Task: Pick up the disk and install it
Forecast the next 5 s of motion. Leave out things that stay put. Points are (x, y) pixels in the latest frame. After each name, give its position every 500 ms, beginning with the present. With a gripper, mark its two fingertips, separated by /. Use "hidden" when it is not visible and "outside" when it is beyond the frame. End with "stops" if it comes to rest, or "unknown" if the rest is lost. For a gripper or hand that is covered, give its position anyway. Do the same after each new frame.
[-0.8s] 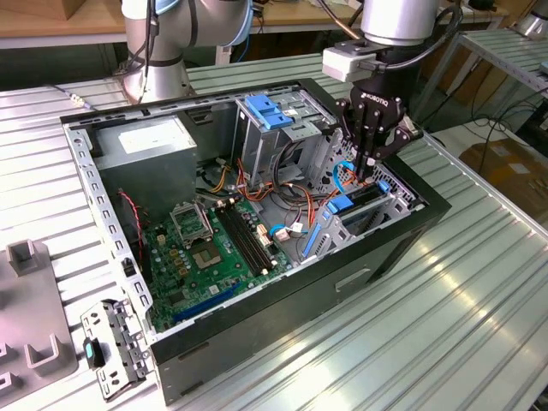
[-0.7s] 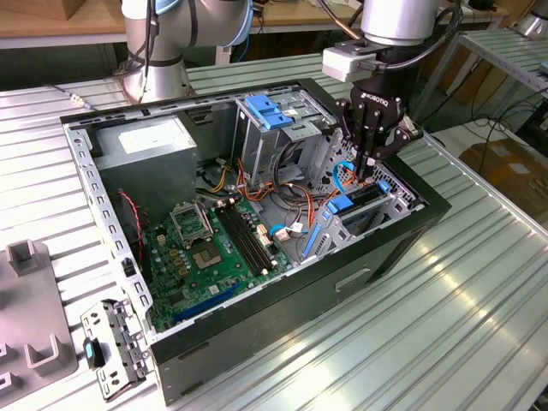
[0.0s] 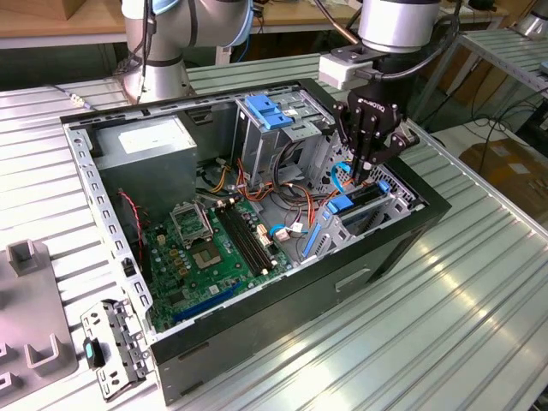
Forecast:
gripper: (359, 175)/(362, 177) (359, 177)/(362, 180) (362, 180)/(365, 183) (361, 180)/(364, 183) (363, 182)/(366, 185) (362, 182)/(365, 184) (363, 183)/(366, 186) stops

